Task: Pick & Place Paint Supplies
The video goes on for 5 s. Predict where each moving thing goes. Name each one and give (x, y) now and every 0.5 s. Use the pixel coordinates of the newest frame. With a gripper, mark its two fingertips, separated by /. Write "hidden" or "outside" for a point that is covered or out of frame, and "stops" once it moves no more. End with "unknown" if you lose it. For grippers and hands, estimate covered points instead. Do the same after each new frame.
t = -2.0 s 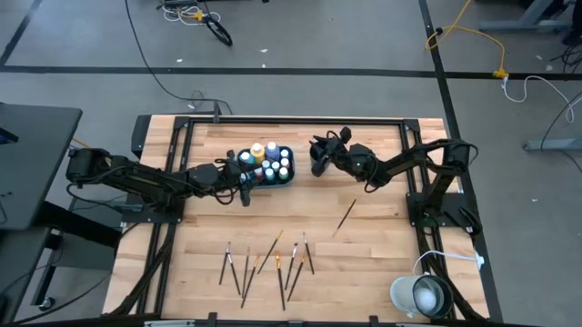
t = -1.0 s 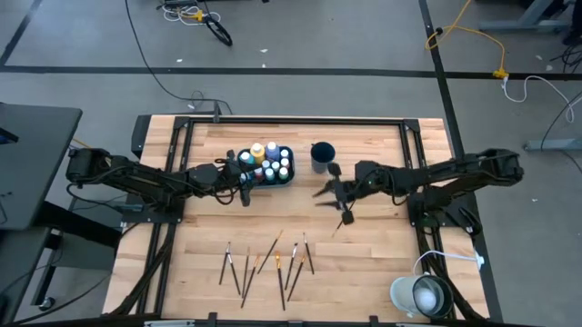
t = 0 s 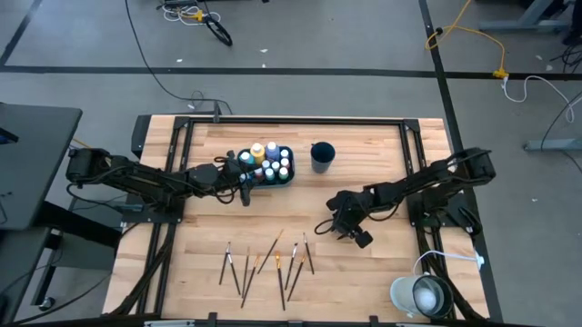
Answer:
robot's left gripper: (262, 166)/(266, 176) (262, 166)/(266, 176) (262, 166)/(266, 176) (262, 166)/(266, 176) (263, 168)/(267, 178) (263, 168)/(267, 178) (263, 168)/(267, 178) (264, 169)/(267, 179) (264, 169)/(267, 179) (264, 169)/(267, 179) (269, 177)/(272, 187)
robot's right gripper: (338, 239)/(332, 232) (333, 236)/(332, 235) (325, 236)/(325, 236) (313, 229)/(313, 229) (303, 205)/(303, 205) (311, 164)/(311, 164) (311, 145)/(311, 145) (311, 144)/(311, 144) (314, 146)/(315, 144) (312, 144)/(314, 138) (305, 169)/(307, 159)

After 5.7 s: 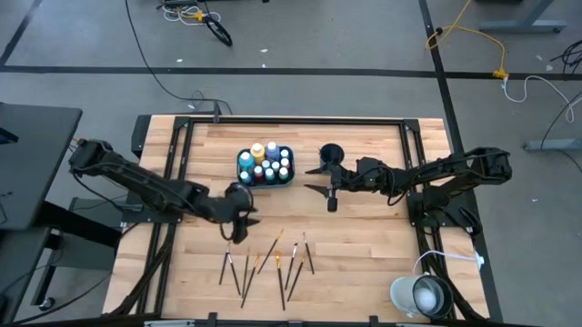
black paintbrush with silver ferrule: (225, 263) (225, 263) (227, 263) (229, 263) (222, 261) (219, 261) (219, 260) (220, 260) (225, 256) (254, 220) (277, 190)
robot's left gripper: (258, 210)/(260, 220) (220, 234)/(228, 240) (220, 241)/(229, 247) (222, 244)/(229, 248) (229, 243)/(231, 244) (229, 242)/(230, 242) (230, 241)/(234, 243) (231, 240)/(233, 241) (237, 237)/(237, 237) (260, 206)/(260, 206) (282, 182)/(282, 182)

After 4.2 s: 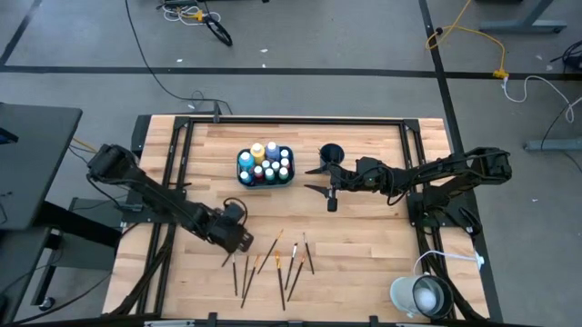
black paintbrush with silver ferrule: (233, 250) (267, 201) (283, 183) (284, 182) (284, 181) (285, 181) (288, 179) (307, 168) (332, 152) hidden hidden
robot's left gripper: (246, 230)/(246, 230) (271, 193)/(271, 193) (285, 177)/(285, 177) (286, 173)/(286, 173) (286, 171)/(286, 171) stops
robot's right gripper: (304, 185)/(305, 173) (304, 188)/(304, 177) (306, 193)/(304, 181) (295, 182)/(294, 171) (280, 187)/(279, 176) (276, 184)/(276, 182) (277, 184)/(277, 183) (296, 163)/(296, 162) (326, 144)/(326, 143) (325, 148)/(325, 147) (323, 149)/(324, 147)

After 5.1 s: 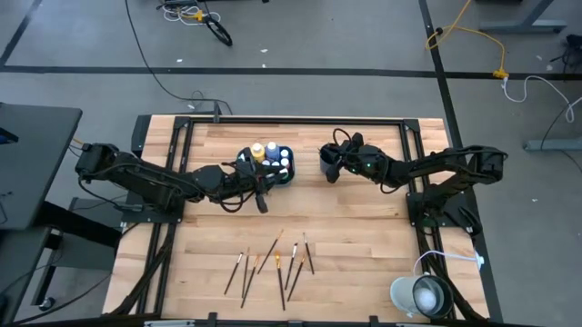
robot's left gripper: (285, 167)/(286, 173) (285, 167)/(286, 173) (285, 168)/(287, 174) (282, 186)/(284, 194) (264, 224)/(266, 230) (243, 246)/(246, 252) (241, 252)/(244, 257) (239, 252)/(243, 258) (240, 256)/(243, 262) (242, 255)/(243, 257) (246, 250)/(246, 251)
robot's right gripper: (323, 149)/(324, 147) (321, 148)/(324, 144) (320, 150)/(323, 143) (310, 164)/(313, 154) stops

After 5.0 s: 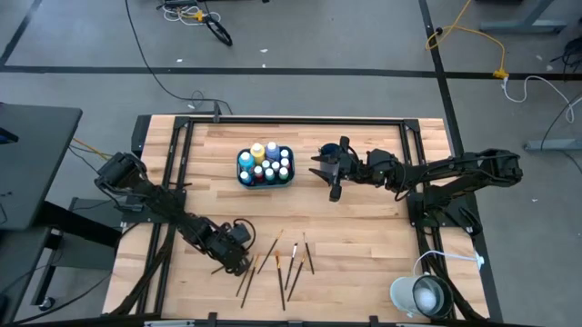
black paintbrush with silver ferrule: (230, 263) (240, 243) (269, 218) (291, 200) (296, 193) (299, 189) (299, 189) (305, 187) (331, 159) hidden hidden
robot's left gripper: (246, 250)/(246, 251) (256, 230)/(256, 230) (281, 210)/(281, 210) (298, 195)/(298, 195) (302, 186)/(302, 186) (305, 183)/(305, 183) stops
robot's right gripper: (309, 169)/(311, 158) (309, 169)/(311, 159) (310, 189)/(310, 179) (310, 204)/(309, 194) (297, 201)/(297, 192) (289, 197)/(289, 191) (289, 193)/(289, 192) (296, 188)/(296, 187) (325, 155)/(325, 154) (325, 151)/(325, 150) (322, 151)/(323, 149)

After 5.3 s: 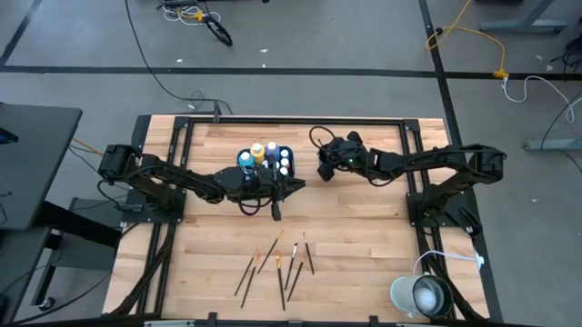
thin paintbrush with gold tip: (246, 272) (246, 272) (246, 272) (246, 272) (246, 272) (246, 272) (246, 272) (246, 272) (246, 272) (244, 266) (242, 259)
robot's left gripper: (305, 181)/(305, 184) (305, 181)/(305, 184) (305, 180)/(305, 183) (299, 179)/(299, 182) (288, 196)/(289, 204) (274, 224)/(275, 231) (264, 239)/(266, 245) (255, 245)/(258, 252) (256, 245)/(258, 251) (255, 243)/(255, 244) (260, 233)/(260, 233)
robot's right gripper: (322, 150)/(324, 147) (320, 151)/(324, 146) (320, 147)/(326, 140) (319, 161)/(322, 152) (316, 194)/(316, 184) (317, 205)/(316, 194) stops

